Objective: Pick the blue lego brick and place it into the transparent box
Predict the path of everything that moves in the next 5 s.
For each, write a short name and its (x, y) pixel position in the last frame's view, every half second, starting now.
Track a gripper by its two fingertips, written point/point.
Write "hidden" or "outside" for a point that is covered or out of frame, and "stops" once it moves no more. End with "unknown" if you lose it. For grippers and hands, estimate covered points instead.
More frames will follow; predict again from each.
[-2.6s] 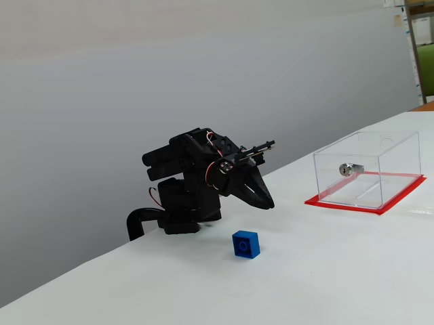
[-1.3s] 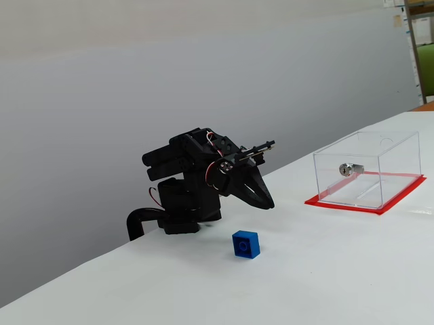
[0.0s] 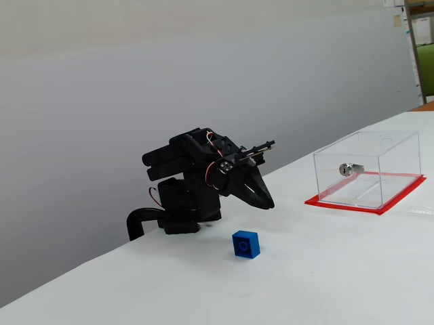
gripper: (270, 222)/(269, 222) (270, 222)/(269, 222) (270, 222)/(269, 222) (270, 222)/(269, 222) (270, 222)/(270, 222) (271, 221)/(271, 221) (268, 214)/(268, 214) (268, 213)/(268, 213) (263, 216)/(263, 216) (263, 208)/(263, 208) (258, 189)/(258, 189)

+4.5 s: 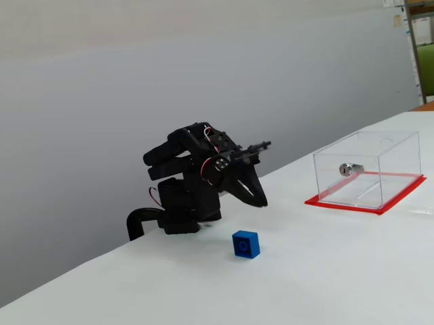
gripper: (263, 208)/(263, 208) (258, 189)/(258, 189) (230, 199)/(230, 199) (225, 213)/(225, 213) (243, 213)/(229, 217) (253, 218)/(242, 222) (254, 220)/(239, 226) (253, 223)/(239, 229) (253, 232)/(238, 238) (256, 239)/(243, 247) (257, 243)/(246, 250)

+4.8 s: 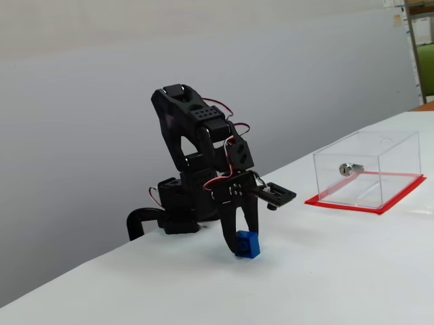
blue lego brick: (246, 244) (249, 242) (256, 224) (272, 183) (293, 146) (319, 121) (335, 130) (343, 158) (352, 175) (363, 176) (374, 178)
gripper: (257, 242)/(244, 250) (256, 242)/(252, 245) (260, 232)/(255, 235) (276, 180)/(271, 182) (297, 153)/(294, 155) (321, 119)/(321, 120) (348, 119)/(350, 120) (354, 123)/(356, 124) (354, 123)/(358, 124) (354, 123)/(358, 124) (342, 118)/(342, 118)

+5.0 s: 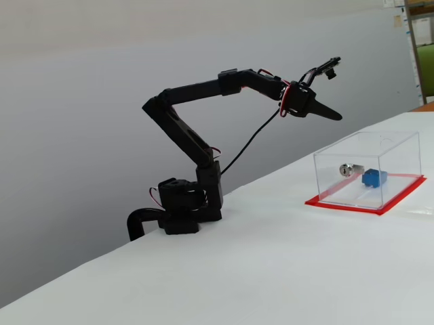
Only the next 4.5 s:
gripper: (342, 118)/(342, 118) (316, 125)/(316, 125) (288, 163)/(288, 163) (276, 205)/(276, 205) (266, 224)/(266, 224) stops

